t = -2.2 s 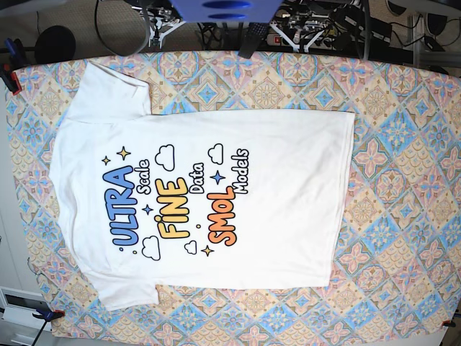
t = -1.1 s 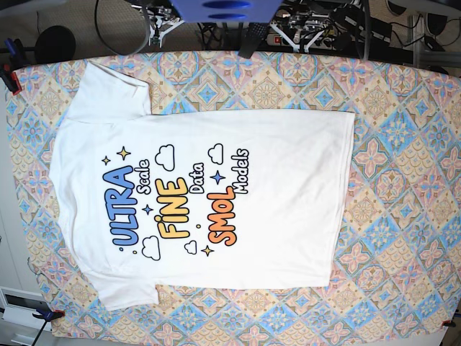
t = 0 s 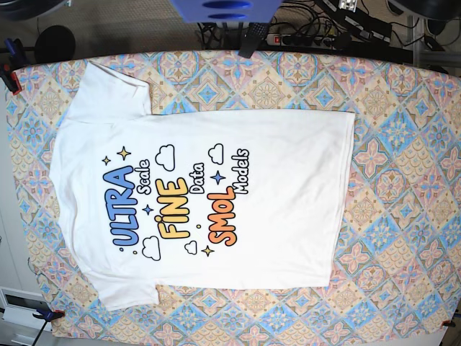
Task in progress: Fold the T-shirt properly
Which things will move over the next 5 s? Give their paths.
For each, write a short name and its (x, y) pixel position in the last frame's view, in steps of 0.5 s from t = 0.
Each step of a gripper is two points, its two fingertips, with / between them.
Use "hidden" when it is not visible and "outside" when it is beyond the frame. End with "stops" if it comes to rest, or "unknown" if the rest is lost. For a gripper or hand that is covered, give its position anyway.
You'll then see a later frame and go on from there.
robot's left gripper: (343, 0)/outside (365, 50)/(364, 50) (340, 107)/(330, 110) (334, 106)/(327, 112) (331, 119)/(326, 126) (326, 118)/(326, 119) stops
robot's right gripper: outside (69, 31)/(68, 31) (90, 49)/(87, 49) (95, 57)/(84, 55) (95, 57)/(84, 55) (98, 81)/(88, 75) (100, 71)/(85, 63) (108, 82)/(93, 74) (107, 82)/(94, 73) (94, 75)/(81, 65) (116, 80)/(102, 73)

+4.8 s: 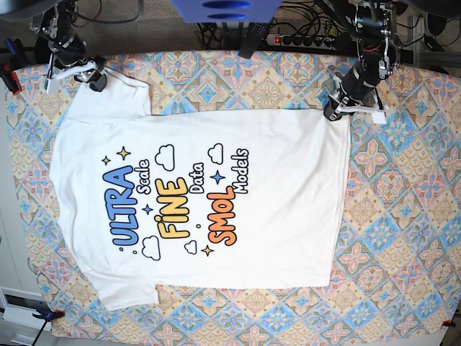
white printed T-shirt: (193, 193) (194, 192) (202, 171) (206, 155) (204, 167) (203, 185) stops
robot's left gripper: (326, 115)/(326, 116) (326, 112)/(326, 112) (336, 92)/(336, 92) (335, 69)/(335, 69) (343, 128)/(342, 128) (344, 161)/(344, 161) (341, 170)/(340, 171) (352, 140)/(338, 155) (346, 122)/(334, 138) (325, 130)/(324, 131) (327, 130)/(326, 131)
robot's right gripper: (109, 78)/(95, 71) (113, 72)/(112, 71) (101, 46)/(100, 46) (99, 38)/(98, 38) (94, 96)/(93, 96) (89, 139)/(88, 138) (88, 166)/(86, 166) (84, 133)/(68, 133) (92, 111)/(78, 109) (92, 106)/(80, 102) (98, 119)/(87, 112)

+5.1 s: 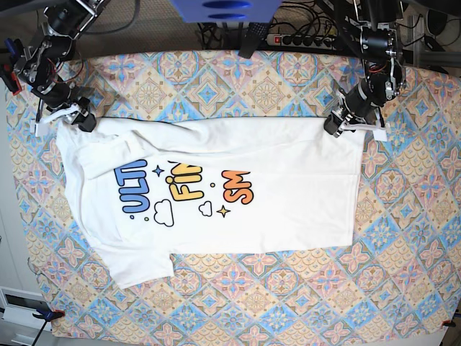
white printed T-shirt: (204, 187) (204, 187) (203, 174) (201, 157) (200, 139) (200, 134) stops
robot's left gripper: (327, 130)/(326, 131) (327, 130)/(326, 131) (335, 118)/(334, 119) (334, 87)/(333, 88) (329, 74)/(325, 77) (343, 73)/(328, 84) (373, 144)/(358, 156) (366, 177)/(349, 189) (359, 180)/(340, 190) (334, 185)/(314, 191) (321, 182)/(320, 183)
robot's right gripper: (98, 118)/(87, 111) (99, 129)/(90, 122) (86, 114)/(85, 113) (76, 72)/(75, 72) (77, 69)/(70, 66) (55, 63)/(46, 57) (54, 111)/(41, 110) (73, 157)/(59, 158) (76, 158)/(61, 159) (84, 174)/(70, 175) (91, 185)/(78, 186)

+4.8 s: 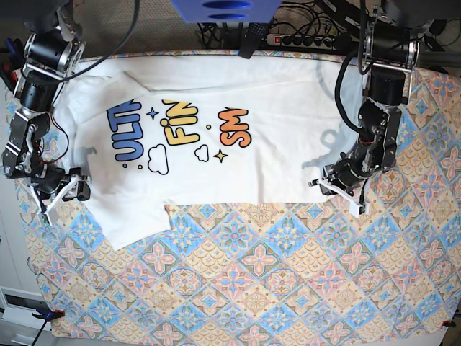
white printed T-shirt: (201, 134) (201, 133) (201, 131) (201, 128) (200, 124) (197, 117) (194, 112) (193, 112) (194, 112) (194, 112) (195, 109)
robot's left gripper: (316, 184)/(315, 184) (326, 173)/(325, 173) (333, 167)/(332, 168) (335, 165)/(334, 165) (333, 169)/(332, 169) (351, 151)/(350, 151) (350, 125)/(349, 126) (350, 127)/(348, 127) (350, 128)/(349, 128) (350, 132)/(349, 132) (350, 132)/(349, 132)
robot's right gripper: (88, 185)/(74, 185) (96, 194)/(83, 194) (99, 187)/(87, 186) (97, 177)/(94, 177) (83, 171)/(82, 171) (55, 151)/(55, 151) (64, 129)/(62, 130) (91, 174)/(78, 177) (105, 182)/(93, 183) (99, 172)/(97, 172) (67, 171)/(66, 172)

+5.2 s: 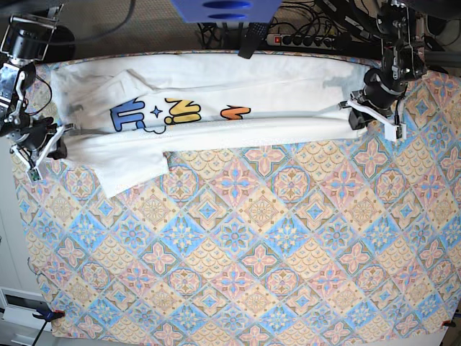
white printed T-shirt: (196, 106) (196, 101) (196, 99) (196, 99) (196, 99) (196, 99) (197, 97) (198, 92) stops
robot's left gripper: (352, 126)/(350, 126) (348, 107)/(347, 108) (346, 106)/(328, 106) (359, 111)/(340, 113) (356, 115)/(337, 117) (357, 115)/(338, 118) (359, 121)/(340, 124) (360, 123)/(341, 126) (371, 121)/(353, 123) (368, 105)/(350, 104) (342, 109)/(324, 105)
robot's right gripper: (64, 150)/(63, 151) (65, 126)/(59, 128) (48, 135)/(37, 139) (53, 136)/(41, 139) (90, 164)/(77, 168) (105, 162)/(92, 165) (97, 141)/(96, 141) (74, 118)/(73, 118) (76, 73)/(74, 74) stops

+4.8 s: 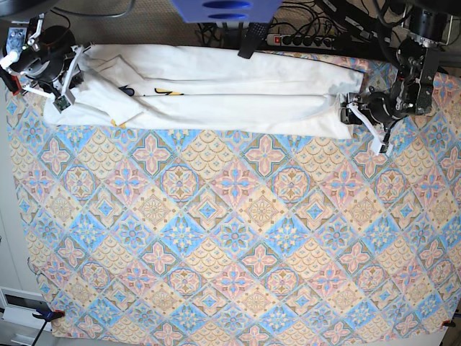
white printed T-shirt: (200, 90) (200, 90) (232, 104) (222, 102) (212, 99) (202, 97) (202, 98) (202, 98) (202, 98) (202, 98) (208, 99)
robot's left gripper: (354, 110)/(335, 108) (328, 108)/(327, 108) (380, 148)/(379, 148) (387, 150)/(386, 150) (314, 142)/(312, 142) (254, 127)/(253, 126) (295, 141)/(275, 132) (335, 141)/(316, 135) stops
robot's right gripper: (77, 73)/(71, 76) (77, 73)/(71, 76) (76, 85)/(70, 88) (85, 94)/(78, 97) (82, 94)/(76, 98) (63, 98)/(56, 101) (72, 87)/(63, 92) (93, 75)/(66, 86) (112, 79)/(88, 83) (126, 85)/(105, 84) (142, 80)/(126, 80)

